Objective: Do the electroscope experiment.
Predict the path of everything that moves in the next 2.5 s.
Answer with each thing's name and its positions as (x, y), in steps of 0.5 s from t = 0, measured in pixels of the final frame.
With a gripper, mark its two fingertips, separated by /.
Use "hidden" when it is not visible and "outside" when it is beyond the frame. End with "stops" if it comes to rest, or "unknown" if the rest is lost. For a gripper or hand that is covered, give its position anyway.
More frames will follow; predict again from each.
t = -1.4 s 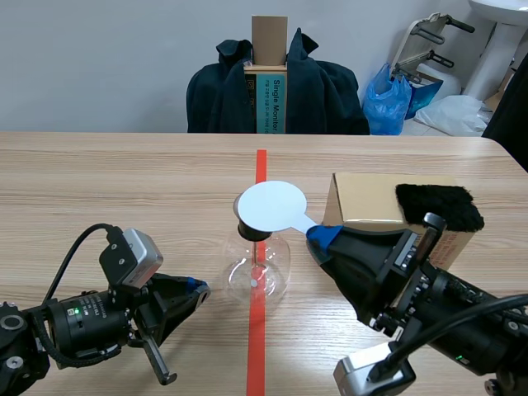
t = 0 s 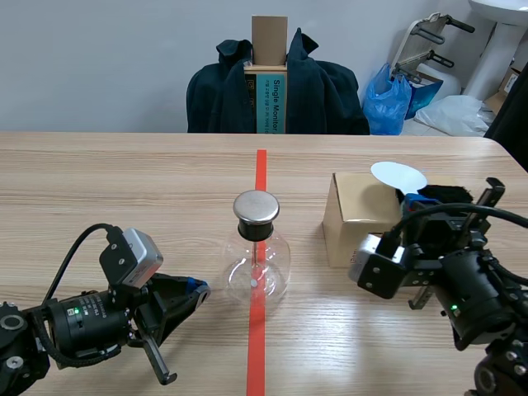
white round plastic paddle with red tape: (400, 179) (388, 192) (375, 205) (375, 209) (370, 253) (361, 368)
robot's left gripper: (203, 287)/(203, 287) (203, 287)/(203, 287) (205, 277)/(205, 277) (140, 284)/(140, 284) (94, 249)/(147, 328) (94, 245)/(147, 324)
robot's right gripper: (409, 203)/(409, 202) (388, 220)/(388, 219) (373, 244)/(394, 196) (393, 236)/(451, 171) (396, 237)/(484, 163) (361, 301)/(413, 203)

